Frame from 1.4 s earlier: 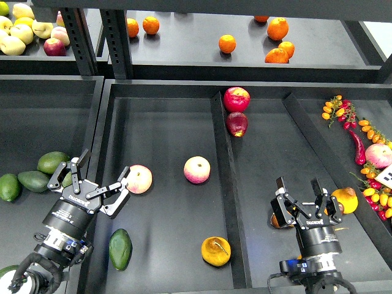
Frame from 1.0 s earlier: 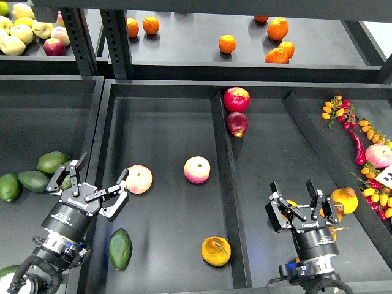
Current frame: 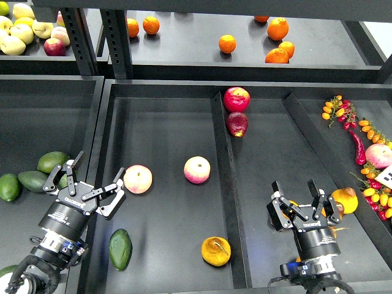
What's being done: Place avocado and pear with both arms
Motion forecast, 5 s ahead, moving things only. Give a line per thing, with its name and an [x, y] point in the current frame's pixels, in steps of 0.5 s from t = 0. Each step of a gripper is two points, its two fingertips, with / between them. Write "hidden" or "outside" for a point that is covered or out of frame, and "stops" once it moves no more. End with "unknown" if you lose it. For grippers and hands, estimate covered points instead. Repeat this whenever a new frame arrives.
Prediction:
left gripper: [82, 153]/[123, 169] [101, 151]/[124, 178] [120, 150]/[126, 188] [135, 149]/[130, 191] [136, 191]/[112, 216] [135, 229]/[96, 239] [140, 230]/[101, 239] [143, 234]/[104, 243] [143, 236]/[104, 246] [139, 239]/[102, 251] [139, 241]/[106, 253]
right gripper: [276, 182]/[311, 181] [270, 168]/[306, 167] [265, 155]/[301, 153] [261, 145]/[297, 143] [251, 147]/[286, 142] [243, 141]/[277, 134] [242, 132]/[277, 124] [242, 126]/[277, 118] stops

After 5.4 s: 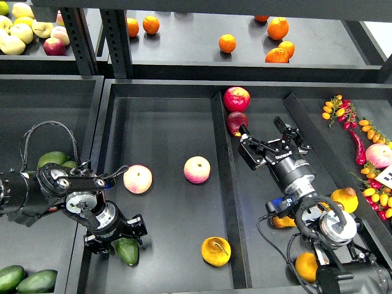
green avocado: [126, 247] [128, 250] [125, 233] [74, 199] [15, 195] [18, 207] [23, 213] [26, 219] [30, 218] [33, 216] [34, 218]
left gripper: [141, 243]/[113, 254] [140, 245]/[117, 255] [135, 228]/[115, 236] [82, 193]/[62, 203] [23, 187]/[7, 198] [27, 199]/[8, 212] [33, 206]/[13, 218] [37, 212]/[16, 224] [45, 206]/[15, 221] [40, 164]/[13, 190] [26, 97]/[29, 134]
right gripper: [242, 126]/[277, 118] [242, 126]/[277, 117] [243, 126]/[277, 117] [245, 115]/[280, 108] [247, 100]/[283, 95] [250, 95]/[287, 90] [255, 93]/[292, 89] [261, 91]/[298, 89] [263, 94]/[300, 92] [260, 107]/[296, 105] [254, 136]/[287, 130]

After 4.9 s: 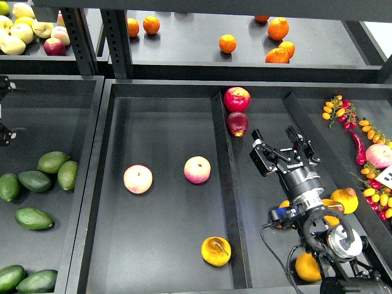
yellow pear: [216, 251] [216, 251] [216, 251] [216, 251] [216, 251] [216, 251] [216, 251] [216, 251] [216, 251] [216, 249] [214, 243]
left gripper: [24, 91]/[25, 129] [33, 124]/[47, 151] [41, 156]/[69, 173] [46, 177]/[83, 185] [48, 181]/[86, 187] [49, 184]/[87, 191] [52, 188]/[90, 196] [60, 192]/[96, 201] [66, 193]/[101, 202] [68, 194]/[103, 203] [70, 194]/[105, 204]
right gripper: [255, 130]/[290, 127] [246, 156]/[276, 142] [236, 181]/[261, 157] [218, 204]/[238, 172] [204, 230]/[216, 194] [211, 253]/[216, 215] [212, 260]/[215, 222] [206, 265]/[208, 227] [205, 269]/[207, 232] [205, 264]/[206, 233] [201, 250]/[203, 229]

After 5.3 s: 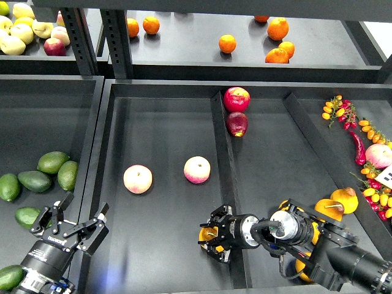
yellow pear: [213, 238] [209, 223] [239, 211] [258, 229] [275, 244] [285, 246] stops
left gripper: [71, 194]/[107, 205] [72, 194]/[108, 205] [73, 197]/[109, 207] [75, 193]/[110, 204] [77, 190]/[112, 201] [78, 190]/[113, 201] [80, 191]/[114, 202] [70, 187]/[104, 198] [44, 171]/[81, 179] [23, 167]/[59, 172] [32, 154]/[68, 160]
right gripper: [198, 243]/[200, 225] [194, 227]/[197, 209] [225, 214]/[228, 197] [243, 231]/[246, 215] [260, 247]/[263, 230] [270, 252]/[273, 231] [273, 257]/[278, 225] [268, 165]/[288, 135] [257, 127]/[286, 104] [229, 140]/[257, 119] [237, 170]/[267, 153]

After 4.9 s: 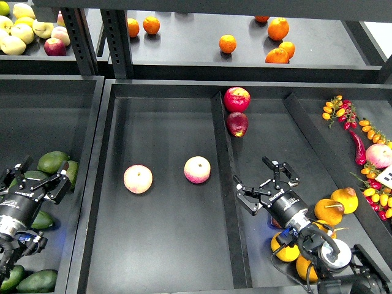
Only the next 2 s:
left gripper: [30, 157]/[66, 163] [39, 142]/[76, 148] [42, 123]/[82, 133] [57, 138]/[97, 153] [70, 148]/[109, 163]
right gripper: [235, 177]/[264, 158] [247, 138]/[281, 126] [252, 134]/[291, 121] [258, 151]/[296, 143] [258, 160]/[293, 155]

